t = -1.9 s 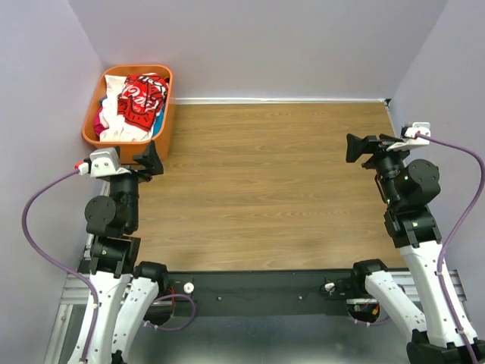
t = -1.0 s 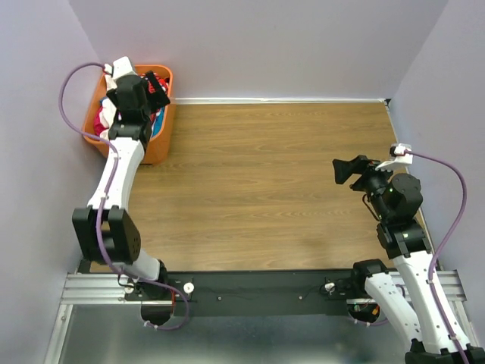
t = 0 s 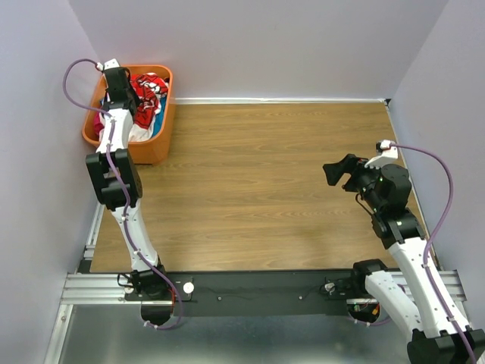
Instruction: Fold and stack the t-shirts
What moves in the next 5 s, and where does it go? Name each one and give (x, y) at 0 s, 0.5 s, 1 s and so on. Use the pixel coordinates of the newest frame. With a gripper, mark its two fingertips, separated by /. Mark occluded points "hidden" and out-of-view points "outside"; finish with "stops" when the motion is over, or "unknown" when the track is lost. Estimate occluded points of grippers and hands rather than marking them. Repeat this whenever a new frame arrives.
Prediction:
white t-shirt with red Coca-Cola print: (133, 108) (133, 91) (185, 120) (237, 149) (289, 178) (289, 178) (289, 178) (287, 178) (283, 174) (269, 167) (255, 164)
robot's left gripper: (132, 100)/(132, 100) (116, 62)/(116, 62) (142, 34)/(142, 34) (254, 60)/(255, 60) (228, 155)/(248, 162) (213, 186)/(232, 182) (210, 193)/(228, 187) (218, 190)/(224, 188) (216, 175)/(216, 175) (201, 153)/(201, 153) (207, 130)/(207, 130)
robot's right gripper: (325, 165)/(348, 168) (324, 164)/(347, 166) (325, 162)/(348, 165) (338, 157)/(363, 160) (332, 161)/(358, 163) (309, 179)/(329, 182) (308, 186)/(328, 190) (307, 195)/(327, 199) (319, 195)/(322, 196) (329, 192)/(329, 192) (322, 177)/(339, 183)

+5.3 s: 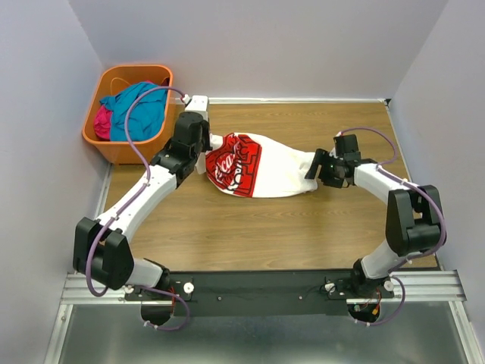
white t-shirt with red Coca-Cola print: (256, 165) (252, 160) (249, 155) (251, 161) (255, 165) (261, 166) (265, 166) stops
robot's left gripper: (204, 135)/(204, 135) (192, 136)/(192, 136) (162, 105)/(162, 105) (197, 106)/(212, 106) (186, 148)/(206, 146) (173, 176)/(191, 172) (179, 185)/(195, 181) (186, 189)/(202, 187) (188, 192)/(199, 191) (194, 192)/(198, 191) (197, 192)/(197, 192)
robot's right gripper: (306, 176)/(324, 183) (313, 175)/(313, 175) (357, 135)/(357, 135) (342, 140)/(353, 143) (321, 169)/(334, 174) (327, 179)/(337, 185) (342, 172)/(355, 182) (337, 172)/(352, 183) stops

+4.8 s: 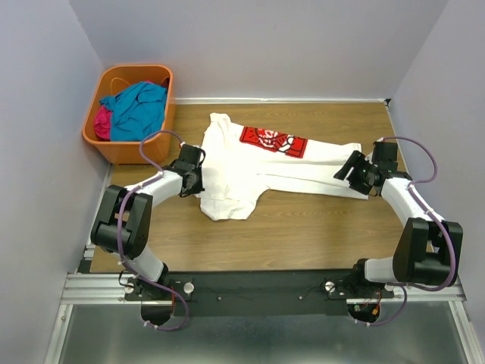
white t-shirt with red Coca-Cola print: (265, 166) (265, 166) (265, 166) (265, 166) (265, 166) (265, 166) (266, 166) (267, 165) (277, 118) (256, 108) (267, 148)
robot's left gripper: (198, 191)/(198, 191) (196, 186)/(196, 186) (196, 187)/(196, 187) (195, 185)/(195, 185) (196, 186)/(196, 186) (196, 186)/(196, 186) (196, 186)/(196, 186) (193, 151)/(193, 151) (154, 34)/(154, 34) (69, 43)/(69, 43) (66, 15)/(66, 15)
robot's right gripper: (335, 176)/(350, 185) (342, 174)/(357, 184) (350, 182)/(361, 191) (350, 180)/(359, 188) (350, 180)/(358, 186) (352, 179)/(357, 184) (353, 183)/(355, 184) (358, 163)/(358, 163) (394, 66)/(394, 66) (448, 73)/(448, 73) (453, 77)/(453, 77)

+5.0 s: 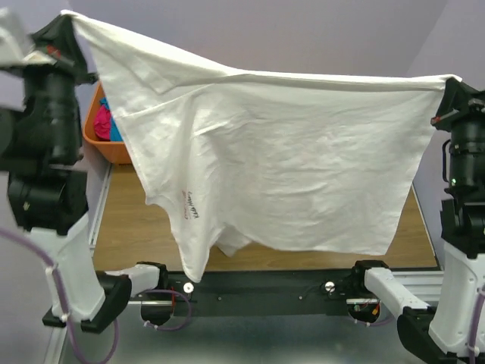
white t-shirt with red Coca-Cola print: (267, 148) (278, 166) (289, 183) (293, 190) (294, 190) (294, 191) (295, 196) stops
robot's left gripper: (67, 15)/(67, 15) (205, 85)/(205, 85) (220, 110)/(220, 110) (222, 106)/(222, 106) (220, 116)/(220, 116) (222, 125)/(222, 125) (227, 151)/(227, 151) (229, 164)/(229, 164) (228, 173)/(228, 173) (226, 180)/(226, 180) (228, 176)/(228, 176)
robot's right gripper: (453, 77)/(453, 77) (371, 127)/(371, 127) (363, 140)/(363, 140) (373, 133)/(373, 133) (376, 131)/(376, 131) (377, 133)/(377, 133) (377, 142)/(377, 142) (378, 150)/(378, 150) (379, 157)/(379, 157) (378, 158)/(382, 161) (363, 144)/(376, 151)

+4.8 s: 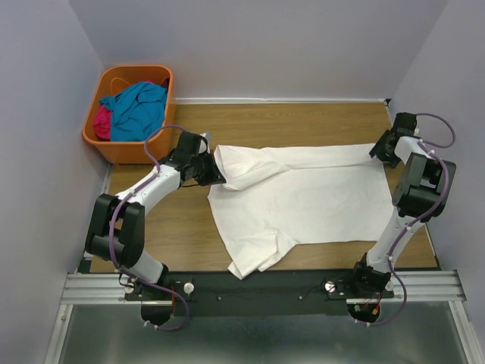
robot's left gripper: (226, 181)/(226, 181) (232, 153)/(232, 153) (230, 155)/(230, 155) (229, 152)/(229, 152) (230, 151)/(230, 151) (230, 152)/(230, 152) (230, 152)/(230, 152) (230, 152)/(230, 152) (230, 152)/(230, 152) (229, 172)/(229, 172) (235, 187)/(235, 187)
robot's right gripper: (373, 156)/(385, 164) (294, 154)/(305, 153) (249, 187)/(257, 181) (247, 180)/(253, 175) (249, 180)/(252, 178) (251, 179)/(251, 179) (247, 183)/(251, 180) (250, 181)/(251, 180) (253, 178)/(253, 178) (266, 184)/(266, 184) (278, 187)/(278, 187)

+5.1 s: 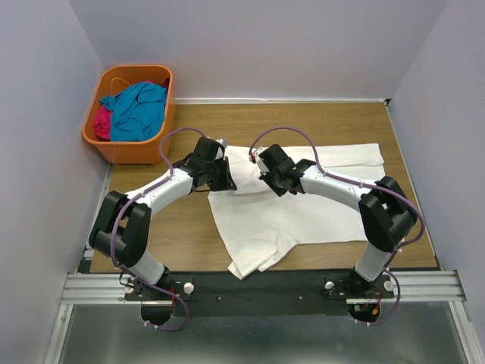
robot's left gripper: (236, 188)/(236, 188) (241, 198)/(241, 198) (234, 205)/(242, 203) (213, 164)/(225, 159) (217, 161)/(224, 159) (219, 154)/(225, 152) (220, 152)/(220, 152) (213, 149)/(213, 149) (206, 149)/(218, 145) (208, 149)/(225, 147) (212, 175)/(229, 174)
robot's right gripper: (279, 187)/(279, 187) (283, 190)/(283, 190) (283, 196)/(288, 190) (327, 149)/(340, 150) (363, 141)/(369, 147) (363, 147)/(368, 152) (365, 147)/(369, 153) (370, 147)/(373, 152) (377, 142)/(381, 148) (378, 156)/(382, 161) (376, 161)/(378, 164)

